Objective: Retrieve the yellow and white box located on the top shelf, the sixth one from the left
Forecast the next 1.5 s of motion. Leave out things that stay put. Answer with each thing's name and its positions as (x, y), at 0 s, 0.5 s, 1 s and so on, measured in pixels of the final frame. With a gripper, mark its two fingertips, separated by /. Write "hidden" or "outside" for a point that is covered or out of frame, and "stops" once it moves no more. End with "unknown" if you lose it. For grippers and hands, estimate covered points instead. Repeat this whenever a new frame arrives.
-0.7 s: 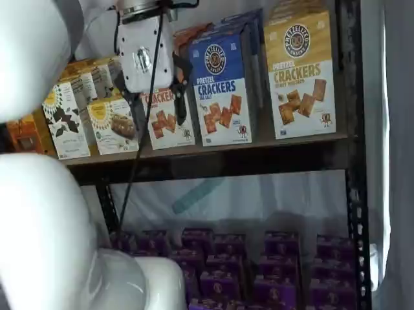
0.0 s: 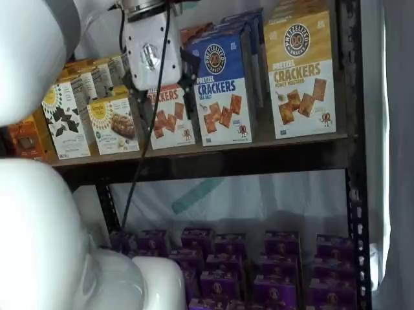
white gripper with black fingers: (146, 125)/(190, 119) (176, 114)/(220, 102) (205, 102)/(249, 86) (222, 94)/(265, 77)

